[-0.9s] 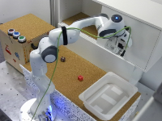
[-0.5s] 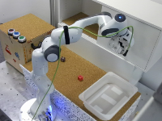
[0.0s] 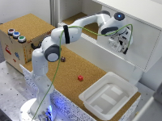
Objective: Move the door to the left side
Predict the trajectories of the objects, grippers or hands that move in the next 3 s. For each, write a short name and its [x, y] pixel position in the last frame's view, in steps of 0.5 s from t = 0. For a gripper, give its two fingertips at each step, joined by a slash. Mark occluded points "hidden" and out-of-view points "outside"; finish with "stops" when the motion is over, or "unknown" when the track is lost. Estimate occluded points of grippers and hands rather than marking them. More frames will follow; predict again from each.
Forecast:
white sliding cabinet door: [126, 37] [126, 37] [126, 37] [124, 36] [119, 34] [114, 31] [111, 30]
gripper: [125, 43]/[116, 39] [126, 43]/[116, 38] [123, 41]/[119, 39] [122, 41]/[119, 39] [118, 39]/[115, 37] [111, 35]/[109, 34] [104, 32]/[102, 31]

